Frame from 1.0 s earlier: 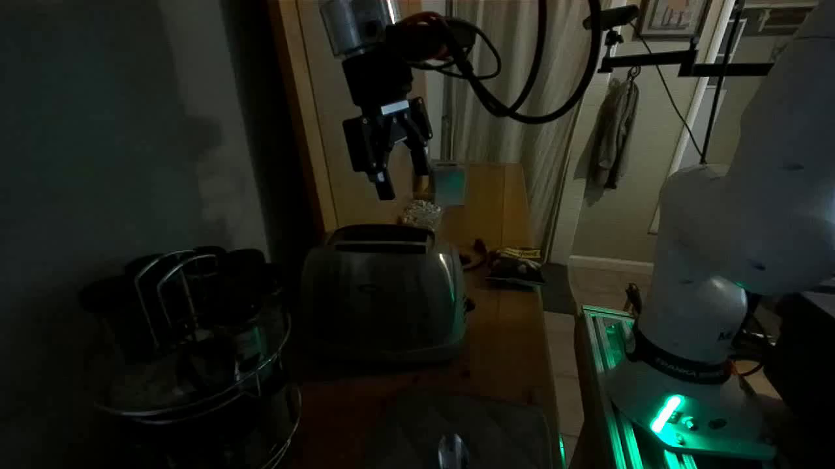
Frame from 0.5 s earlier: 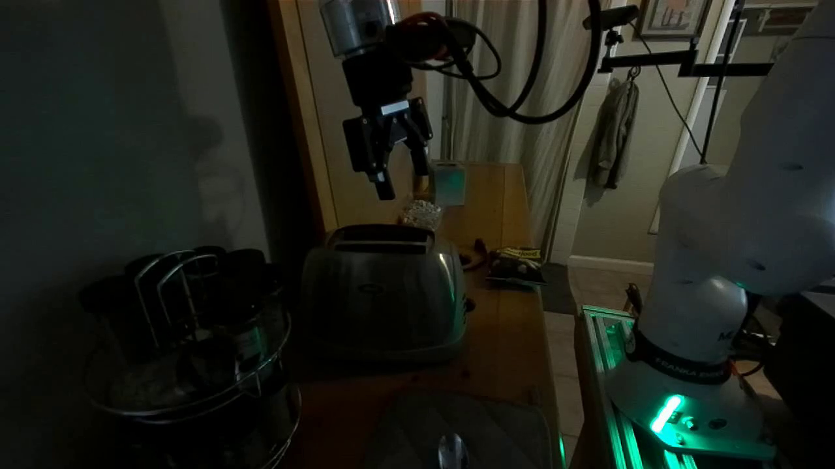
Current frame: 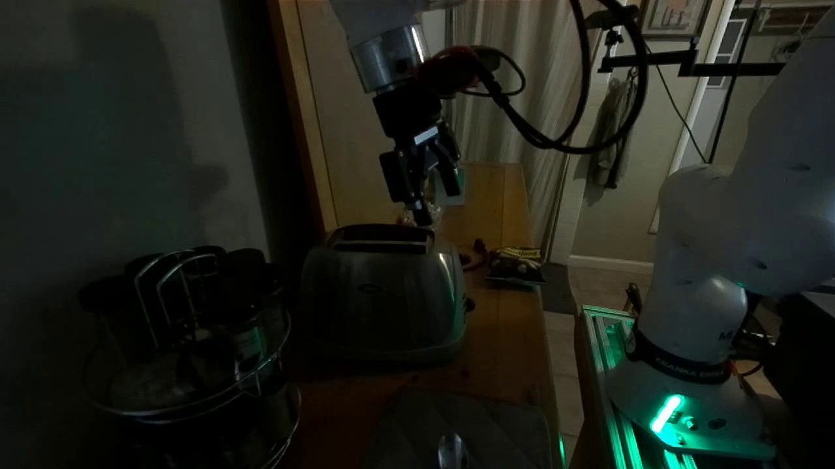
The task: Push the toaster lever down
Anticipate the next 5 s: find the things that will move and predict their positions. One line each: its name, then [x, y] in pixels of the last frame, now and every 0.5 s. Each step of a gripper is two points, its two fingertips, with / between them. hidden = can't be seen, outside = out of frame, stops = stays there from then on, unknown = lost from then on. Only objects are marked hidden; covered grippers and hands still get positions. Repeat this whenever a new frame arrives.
black toaster lever: [465, 259] [465, 259] [465, 259] [465, 259] [465, 259] [465, 265] [466, 271] [466, 275] [466, 279] [465, 271] [465, 263]
gripper: [453, 194]/[425, 221] [473, 219]/[458, 241] [464, 241]/[460, 245] [463, 247]/[463, 247] [465, 259]/[465, 259] [466, 266]/[465, 266] [465, 270]/[465, 270] [467, 273]/[467, 273] [471, 279]/[471, 280] [471, 279]/[471, 280] [479, 275]/[479, 276]

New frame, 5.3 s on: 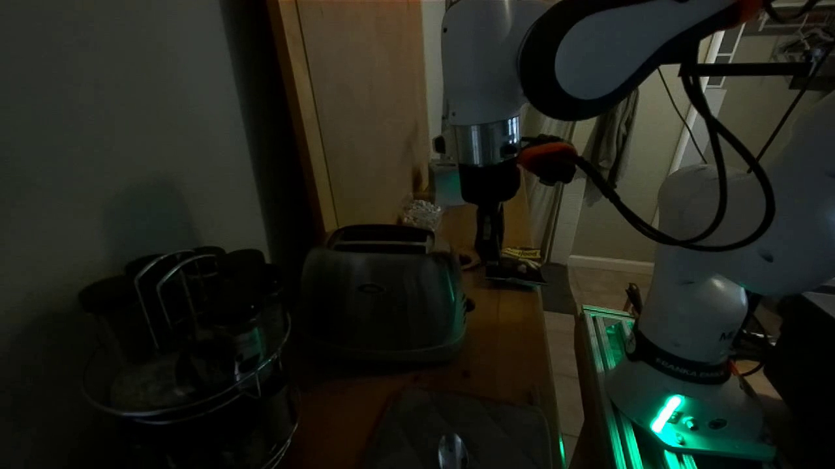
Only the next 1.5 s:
gripper: [493, 269]/[492, 273] [497, 243]/[493, 264] [474, 202]/[464, 231] [463, 180]/[448, 204]

